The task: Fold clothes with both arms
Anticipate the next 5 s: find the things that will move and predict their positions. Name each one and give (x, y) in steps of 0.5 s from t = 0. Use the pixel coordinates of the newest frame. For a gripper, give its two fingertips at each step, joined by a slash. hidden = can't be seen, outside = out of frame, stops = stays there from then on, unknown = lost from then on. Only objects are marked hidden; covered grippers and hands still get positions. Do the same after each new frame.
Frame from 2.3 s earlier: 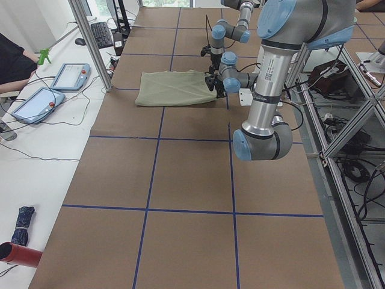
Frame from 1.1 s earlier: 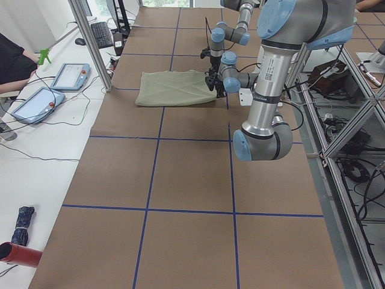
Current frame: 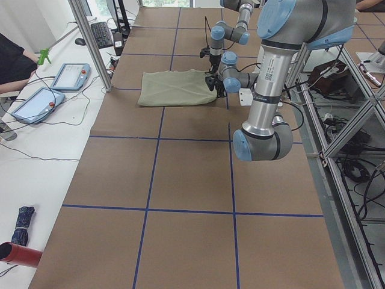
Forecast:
olive green shirt: (177, 88) (184, 89) (191, 89) (197, 89) (193, 91) (189, 93) (185, 94) (184, 93) stops
robot's left gripper: (218, 98)/(218, 97) (222, 93)/(222, 93) (233, 85)/(233, 85) (236, 83)/(236, 83) (220, 81)/(220, 81) (202, 85)/(202, 85) (187, 91)/(187, 90) (176, 93)/(176, 93) (159, 100)/(158, 95) (158, 106)/(156, 94) (149, 115)/(151, 102)
robot's right gripper: (213, 78)/(214, 78) (214, 75)/(214, 75) (223, 67)/(223, 66) (227, 64)/(227, 64) (210, 64)/(211, 64) (193, 66)/(194, 66) (185, 72)/(185, 72) (180, 74)/(181, 74) (167, 72)/(174, 69) (164, 69)/(172, 65) (163, 52)/(167, 47)

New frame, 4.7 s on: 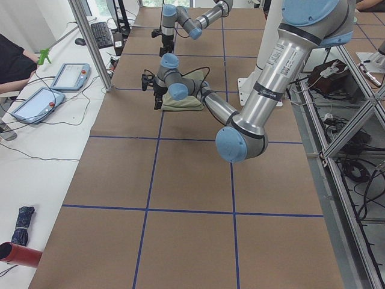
robot's left gripper: (156, 109)/(156, 96) (141, 122)/(145, 109) (127, 151)/(138, 137) (138, 180)/(151, 164) (149, 196)/(159, 179) (158, 216)/(167, 195) (159, 221)/(168, 200) (158, 219)/(167, 199) (158, 219)/(167, 198) (159, 216)/(166, 194) (160, 213)/(165, 192)
robot's right gripper: (164, 64)/(170, 59) (163, 40)/(166, 34) (168, 16)/(169, 11) (181, 7)/(180, 3) (187, 6)/(186, 2) (189, 7)/(188, 3) (190, 7)/(190, 3) (193, 5)/(193, 1) (196, 6)/(197, 2) stops

